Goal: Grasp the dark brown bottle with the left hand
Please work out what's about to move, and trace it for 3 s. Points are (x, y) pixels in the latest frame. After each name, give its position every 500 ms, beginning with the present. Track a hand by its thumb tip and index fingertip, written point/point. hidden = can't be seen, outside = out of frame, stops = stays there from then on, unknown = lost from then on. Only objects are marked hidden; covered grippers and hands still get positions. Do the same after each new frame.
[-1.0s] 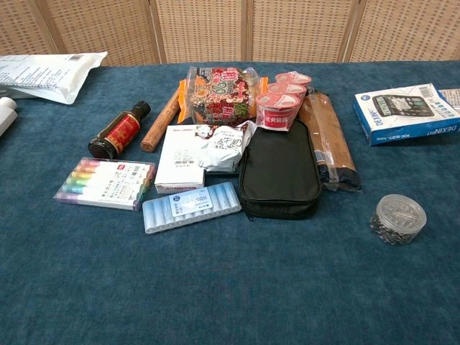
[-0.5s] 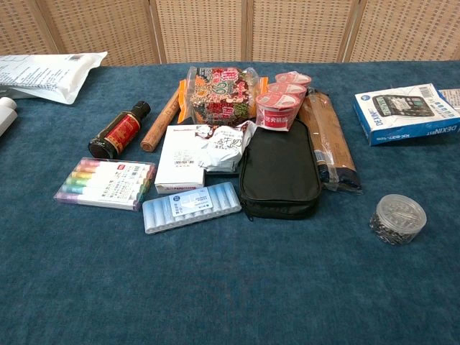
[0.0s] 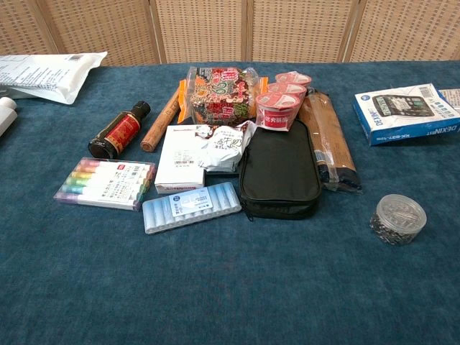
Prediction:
dark brown bottle: (119, 132) (119, 132) (120, 132) (128, 132) (134, 132) (127, 135) (111, 141)
left robot hand: outside (58, 129)/(106, 74) (81, 139)/(131, 86) (111, 147)/(159, 91) (123, 151)/(163, 97) (122, 158)/(152, 117) (118, 161)/(135, 128)

